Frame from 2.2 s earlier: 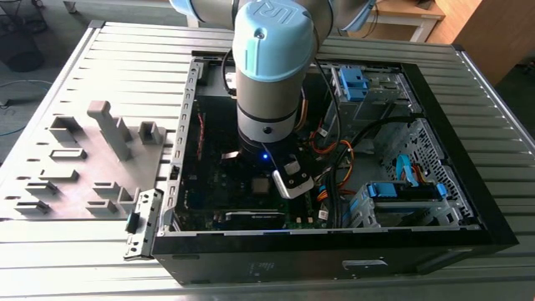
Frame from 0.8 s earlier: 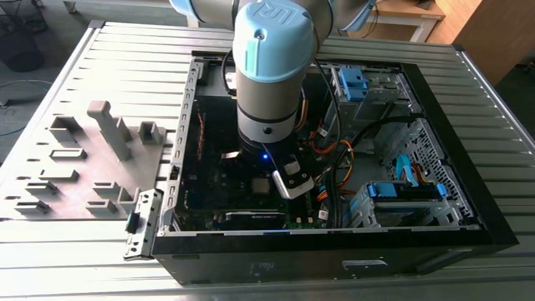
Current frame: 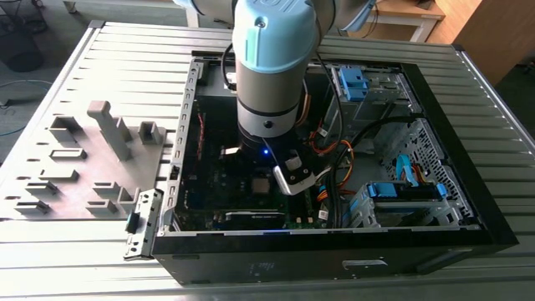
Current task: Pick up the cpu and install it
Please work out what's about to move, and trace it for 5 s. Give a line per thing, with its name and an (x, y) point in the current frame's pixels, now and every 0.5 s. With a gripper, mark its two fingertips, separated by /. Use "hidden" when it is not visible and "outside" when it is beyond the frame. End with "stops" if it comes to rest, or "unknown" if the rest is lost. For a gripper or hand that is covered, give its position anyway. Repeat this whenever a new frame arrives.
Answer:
gripper: (278, 185)/(254, 185) (278, 184)/(254, 185) (278, 184)/(254, 185) (278, 184)/(254, 184) (278, 184)/(254, 184) (278, 184)/(254, 184) (272, 184)/(260, 185) (267, 184)/(265, 184) stops

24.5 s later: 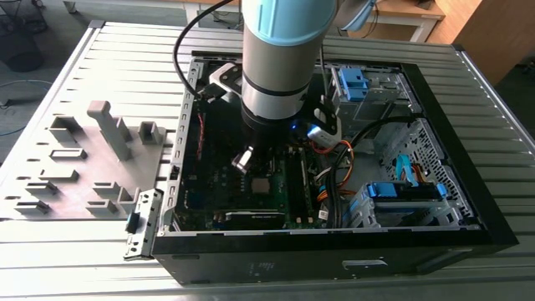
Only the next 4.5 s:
gripper: (265, 171)/(265, 171) (265, 171)/(265, 171) (266, 170)/(266, 171) (267, 170)/(267, 171) (267, 170)/(267, 170) (268, 170)/(267, 170) (270, 170)/(269, 170) (277, 170)/(276, 170) (286, 169)/(286, 169) (291, 168)/(291, 169)

